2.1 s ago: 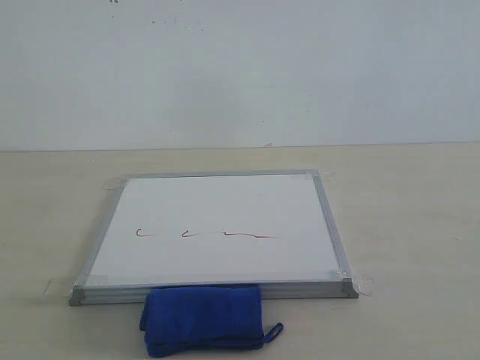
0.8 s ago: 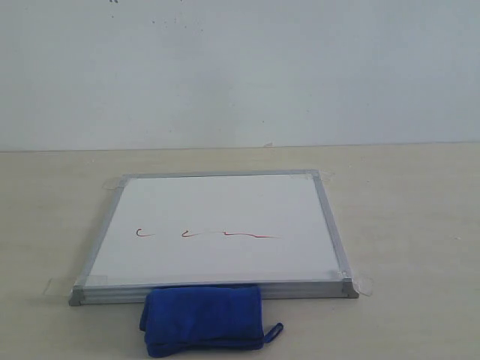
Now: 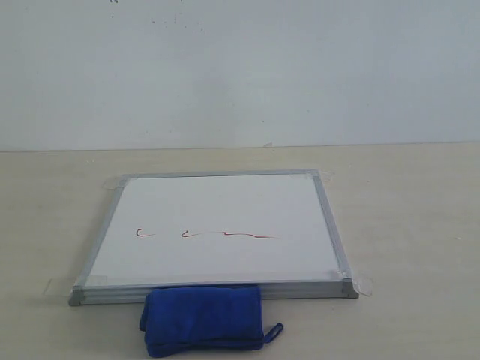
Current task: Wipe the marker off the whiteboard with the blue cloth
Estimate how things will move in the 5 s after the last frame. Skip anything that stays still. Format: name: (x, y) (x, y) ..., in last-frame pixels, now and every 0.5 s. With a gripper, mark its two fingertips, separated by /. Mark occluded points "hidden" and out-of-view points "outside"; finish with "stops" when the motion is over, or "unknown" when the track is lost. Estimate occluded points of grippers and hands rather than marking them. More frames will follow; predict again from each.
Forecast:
robot's left gripper: outside outside (51, 316)/(52, 322) (173, 341)/(173, 345) (196, 298)/(197, 347) (197, 299)/outside (198, 292)/(202, 351) (197, 294)/(202, 357) (197, 285)/(204, 347) (197, 291)/(202, 354) (199, 292)/(205, 355)

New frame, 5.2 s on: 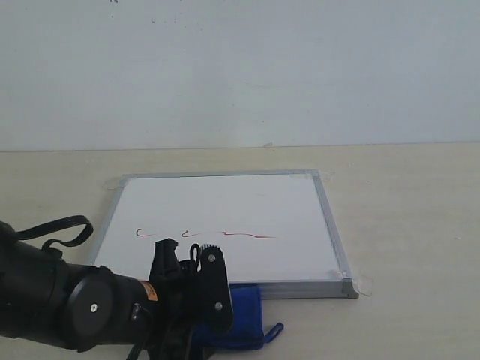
blue cloth: (205, 319) (209, 315) (205, 328) (214, 264) (117, 178) (122, 198) (127, 214) (167, 227) (146, 226) (125, 225) (117, 227)
robot's left gripper: (206, 292)/(212, 354) (211, 303)/(215, 339) (211, 322)/(212, 348) (210, 255)/(217, 279) (122, 169)/(136, 175) (142, 198)/(154, 202) (132, 207)/(145, 213) (176, 225)/(187, 233) (134, 215)/(146, 221) (169, 226)/(179, 235) (118, 224)/(130, 231)

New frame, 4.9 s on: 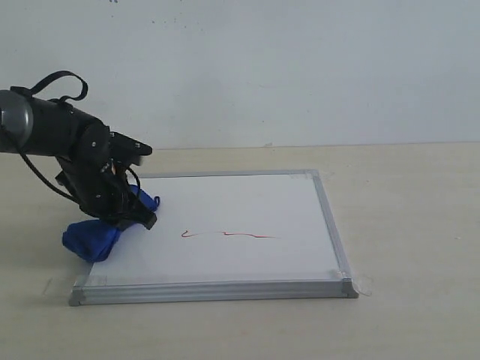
blue cloth: (108, 225) (148, 235) (170, 237) (171, 235) (168, 232) (171, 235) (166, 225) (194, 229) (193, 227) (211, 236) (237, 242)
robot's left gripper: (113, 222)/(126, 229) (165, 237)/(175, 246) (165, 233)/(178, 239) (210, 239)/(222, 247) (175, 226)/(187, 233) (183, 230)/(194, 237) (186, 223)/(198, 229) (193, 223)/(204, 230) (211, 222)/(223, 229) (203, 224)/(215, 229) (269, 253)/(280, 263)

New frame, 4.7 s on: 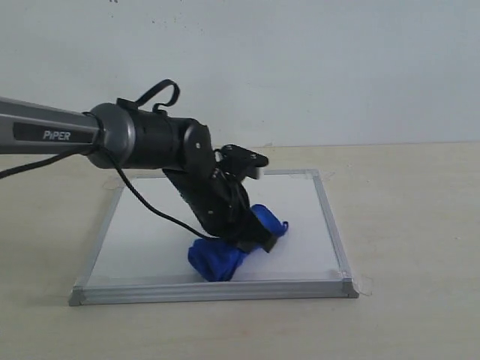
blue cloth: (233, 245) (241, 241) (249, 237) (252, 234) (239, 232) (225, 231) (220, 231) (248, 241) (275, 251) (205, 224) (258, 247)
robot's left gripper: (243, 242)/(255, 250) (242, 236)/(254, 244) (237, 232)/(249, 237) (249, 223)/(261, 228) (227, 217)/(239, 221) (258, 227)/(269, 236) (249, 235)/(259, 243) (250, 234)/(260, 243) (284, 250)/(295, 260) (213, 221)/(225, 226) (264, 247)/(274, 257)

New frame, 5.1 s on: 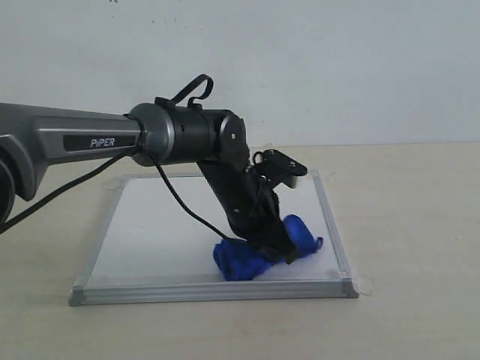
blue cloth: (265, 250) (252, 232) (269, 237) (250, 229) (235, 219) (293, 217) (330, 198) (350, 193) (366, 204) (363, 218) (362, 226)
robot's left gripper: (276, 255)/(285, 265) (289, 246)/(300, 254) (249, 220)/(260, 226) (270, 223)/(280, 232) (234, 209)/(245, 216) (314, 224)/(327, 231) (338, 182)/(353, 180) (351, 180)/(364, 172) (362, 197)/(373, 187) (359, 207)/(370, 196) (357, 213)/(367, 202)

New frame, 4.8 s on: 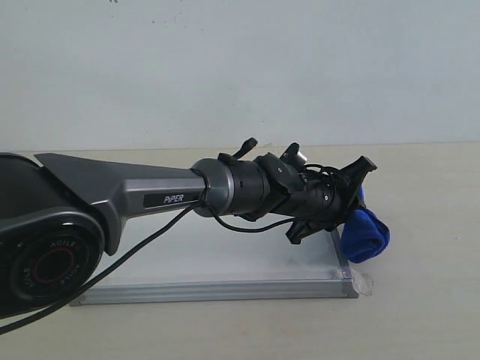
blue cloth: (361, 225) (363, 227) (367, 228) (370, 229) stops
robot's left gripper: (357, 213)/(368, 203) (351, 219)/(374, 197) (350, 224)/(379, 198) (354, 212)/(385, 193) (385, 189)/(394, 186) (378, 213)/(381, 213) (344, 238)/(347, 238) (278, 241)/(282, 242) (106, 308)/(108, 310) (21, 313)/(22, 316) (1, 278)/(2, 280)

